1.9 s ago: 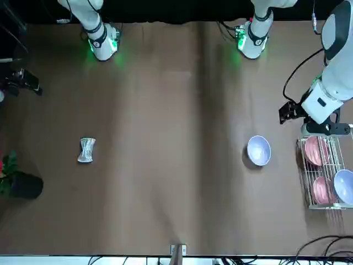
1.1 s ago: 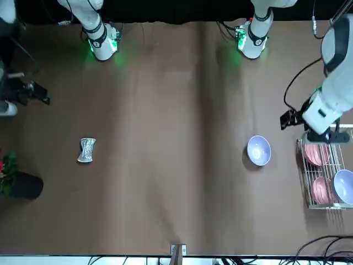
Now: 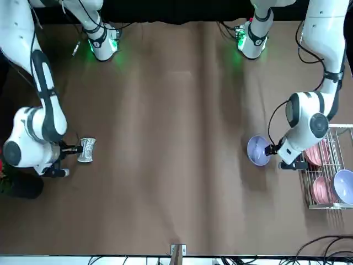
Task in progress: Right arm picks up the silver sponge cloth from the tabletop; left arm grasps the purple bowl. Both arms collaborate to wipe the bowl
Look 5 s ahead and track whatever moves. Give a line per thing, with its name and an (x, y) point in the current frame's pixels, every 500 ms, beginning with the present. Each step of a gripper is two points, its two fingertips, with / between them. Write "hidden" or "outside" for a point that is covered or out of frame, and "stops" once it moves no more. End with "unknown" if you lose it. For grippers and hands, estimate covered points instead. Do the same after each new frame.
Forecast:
silver sponge cloth: (87, 150) (87, 150) (86, 149) (86, 147) (85, 148) (98, 150) (128, 143) (153, 136) (163, 137) (166, 138) (167, 140)
purple bowl: (259, 151) (259, 151) (259, 154) (238, 153) (207, 148) (176, 138) (168, 137) stops
left gripper: (83, 151)/(82, 147) (86, 153)/(85, 150) (87, 152)/(87, 150) (87, 151)/(86, 149) (87, 152)/(86, 150) (99, 154)/(98, 151) (129, 145)/(128, 142) (154, 138)/(153, 135) (165, 137)/(165, 135) (168, 139)/(168, 137) (169, 142)/(168, 139)
right gripper: (266, 154)/(265, 149) (266, 151)/(265, 146) (266, 151)/(266, 148) (245, 149)/(245, 146) (214, 143)/(214, 141) (180, 134)/(181, 131) (171, 133)/(172, 131) stops

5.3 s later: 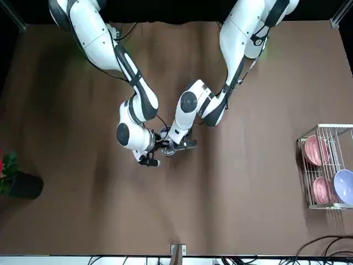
silver sponge cloth: (168, 141) (164, 137) (161, 131) (145, 135) (102, 147) (92, 147) (88, 146) stops
purple bowl: (168, 140) (167, 139) (167, 139) (168, 140) (185, 150) (214, 155) (244, 160) (260, 161) stops
left gripper: (169, 144)/(168, 141) (164, 139)/(164, 137) (163, 135)/(162, 132) (146, 142)/(145, 138) (102, 154)/(101, 150) (91, 154)/(90, 150) (85, 152)/(85, 148) (70, 143)/(70, 139) (44, 125)/(44, 121) (24, 107)/(23, 103) (26, 97)/(26, 93)
right gripper: (171, 136)/(172, 134) (169, 135)/(170, 132) (169, 135)/(170, 132) (170, 136)/(171, 134) (189, 146)/(190, 143) (219, 151)/(220, 148) (251, 156)/(251, 154) (267, 161)/(267, 158) (265, 166)/(265, 161) (267, 170)/(266, 163) (279, 158)/(278, 149)

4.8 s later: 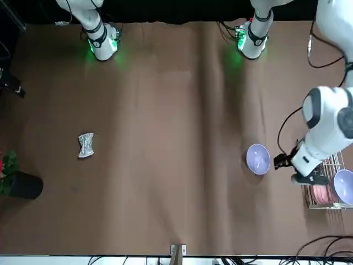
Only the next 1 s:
right gripper: (275, 169)/(274, 160) (284, 143)/(283, 132) (282, 131)/(281, 119)

